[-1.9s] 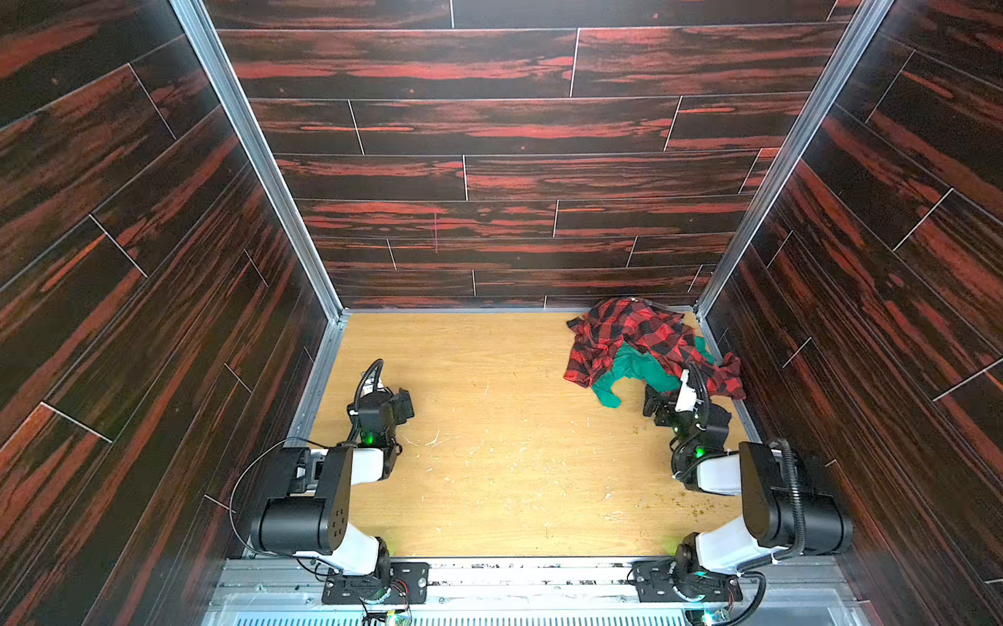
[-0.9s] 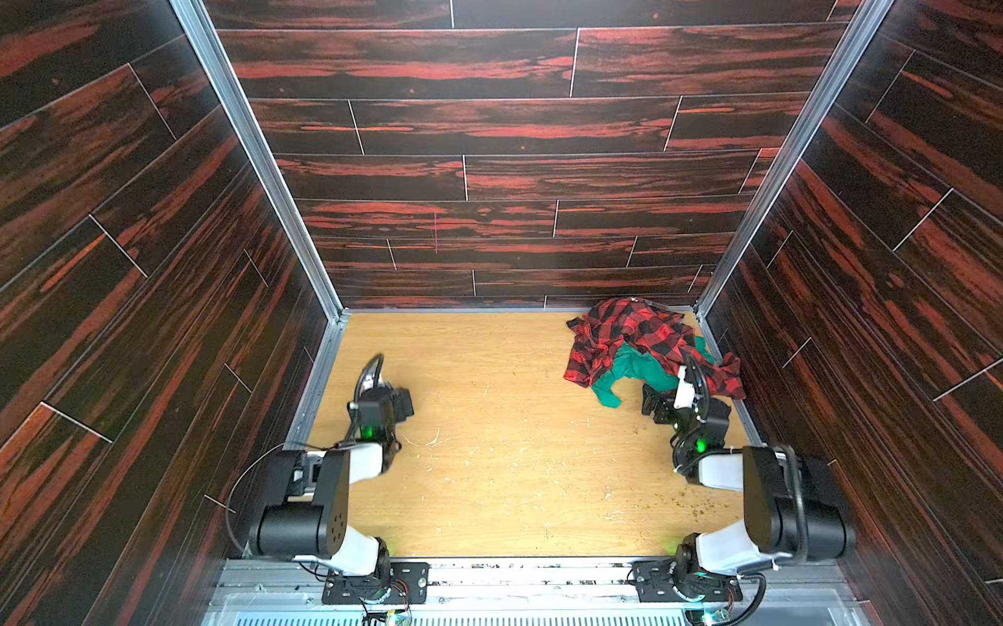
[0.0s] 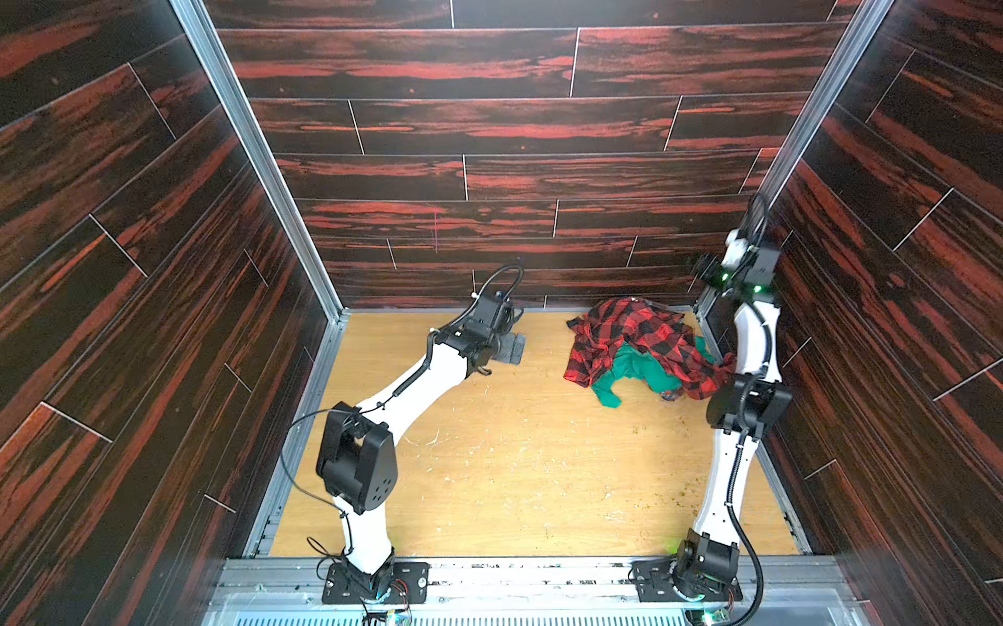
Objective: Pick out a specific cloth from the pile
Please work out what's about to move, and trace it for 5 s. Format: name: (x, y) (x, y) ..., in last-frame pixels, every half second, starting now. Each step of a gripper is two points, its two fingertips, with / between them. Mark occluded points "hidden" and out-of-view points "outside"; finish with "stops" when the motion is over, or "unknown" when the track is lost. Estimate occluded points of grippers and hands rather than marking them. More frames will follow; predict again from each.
grey and red tartan cloth: hidden hidden hidden (647, 322) (642, 313) (636, 312) (635, 313) (635, 313) (635, 313) (633, 310) (636, 302)
left gripper: (523, 340)/(517, 363) (514, 344)/(509, 369) (516, 352)/(512, 376) (515, 361)/(509, 384) (511, 370)/(505, 394) (508, 379)/(502, 404) (502, 385)/(496, 410) (502, 386)/(496, 411) (505, 385)/(498, 410) (503, 391)/(497, 416) (500, 396)/(494, 421)
right gripper: (693, 260)/(699, 277) (679, 293)/(683, 311) (672, 303)/(677, 318) (664, 306)/(667, 316) (655, 291)/(659, 298) (657, 252)/(664, 268) (648, 277)/(653, 291) (645, 292)/(649, 305) (647, 296)/(650, 308) (644, 293)/(647, 302) (654, 277)/(657, 285)

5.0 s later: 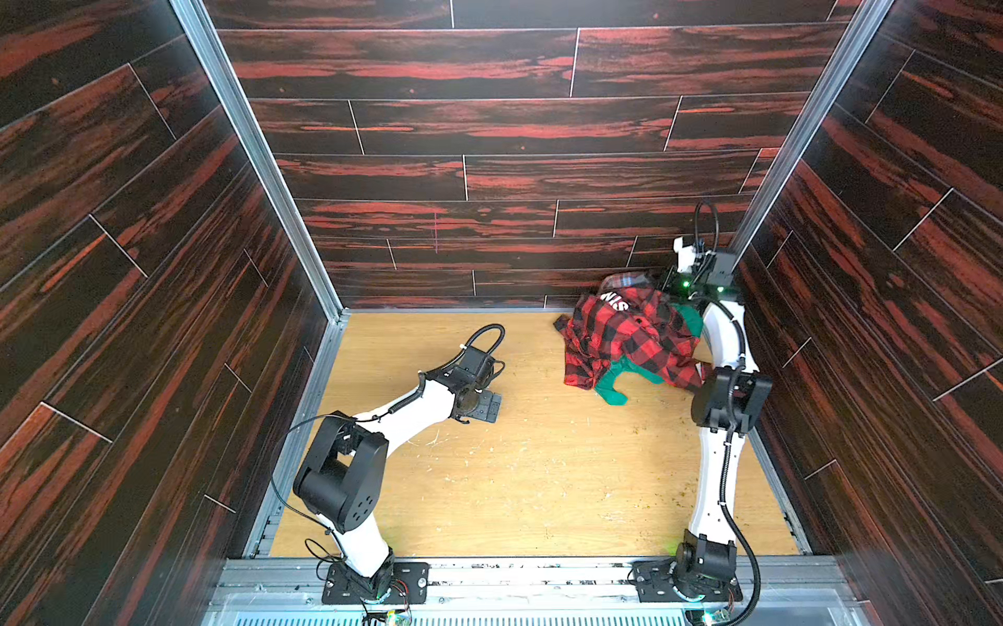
grey and red tartan cloth: (636, 302) (639, 294) (637, 317) (639, 310) (637, 308) (634, 278) (499, 221) (458, 344) (459, 366) (461, 345) (453, 247)
red and black checked shirt: (633, 335) (646, 346) (639, 357) (637, 361) stops
left gripper: (500, 396)/(494, 421) (501, 404)/(494, 429) (498, 408)/(489, 434) (496, 408)/(488, 434) (495, 406)/(487, 431) (489, 388)/(484, 414) (420, 337)/(429, 376) (409, 380)/(415, 408) (465, 337)/(461, 354) (493, 329)/(489, 339) (436, 212)/(439, 222)
right gripper: (654, 277)/(657, 285) (669, 261)/(672, 269) (630, 296)/(634, 309) (634, 272)/(637, 288) (623, 289)/(627, 303) (643, 231)/(646, 240) (505, 191)/(506, 202) (467, 278)/(469, 289) (553, 319)/(559, 338) (608, 351)/(607, 377) (616, 344)/(617, 369)

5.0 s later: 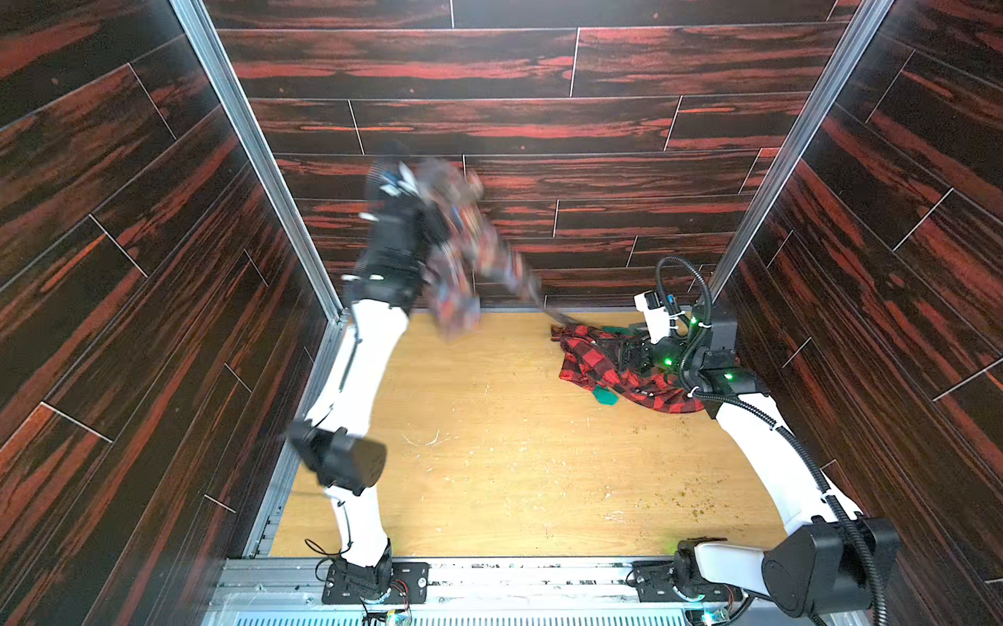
grey and red tartan cloth: (453, 247) (313, 224) (402, 342) (389, 375) (390, 386) (392, 388) (392, 376) (396, 374) stops
left gripper: (436, 211)/(439, 222) (345, 200)/(349, 210) (409, 289)/(412, 298) (410, 314)/(413, 324) (425, 376)/(424, 387) (433, 390)/(432, 401) (435, 357)/(433, 369) (353, 326)/(353, 337) (346, 359)/(343, 368) (344, 362)/(341, 371) (358, 340)/(359, 357)
right gripper: (616, 344)/(617, 369) (621, 346)/(622, 371) (621, 346)/(622, 371) (621, 347)/(622, 372) (619, 355)/(621, 381) (619, 354)/(621, 381) (619, 352)/(621, 379) (592, 343)/(597, 368) (540, 360)/(563, 379) (527, 367)/(560, 387) (522, 371)/(559, 392)

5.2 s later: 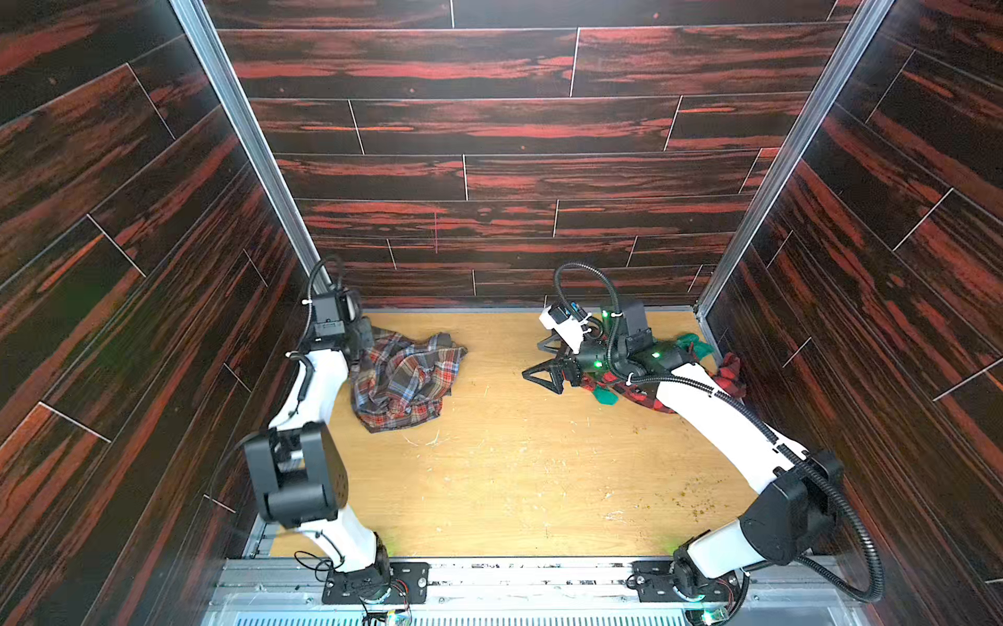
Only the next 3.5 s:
grey and red tartan cloth: (403, 376) (405, 376) (407, 375) (406, 371) (398, 364) (389, 359) stops
left gripper: (368, 324)/(371, 346) (423, 345)/(415, 368) (437, 353)/(432, 375) (434, 352)/(433, 373) (426, 357)/(424, 374) (412, 360)/(414, 379) (400, 397)/(406, 418) (405, 395)/(410, 418)
right gripper: (522, 372)/(559, 393) (524, 379)/(560, 398) (530, 377)/(565, 396) (537, 371)/(571, 392) (553, 364)/(580, 387) (599, 369)/(606, 395) (641, 410)/(639, 435) (644, 397)/(641, 422)

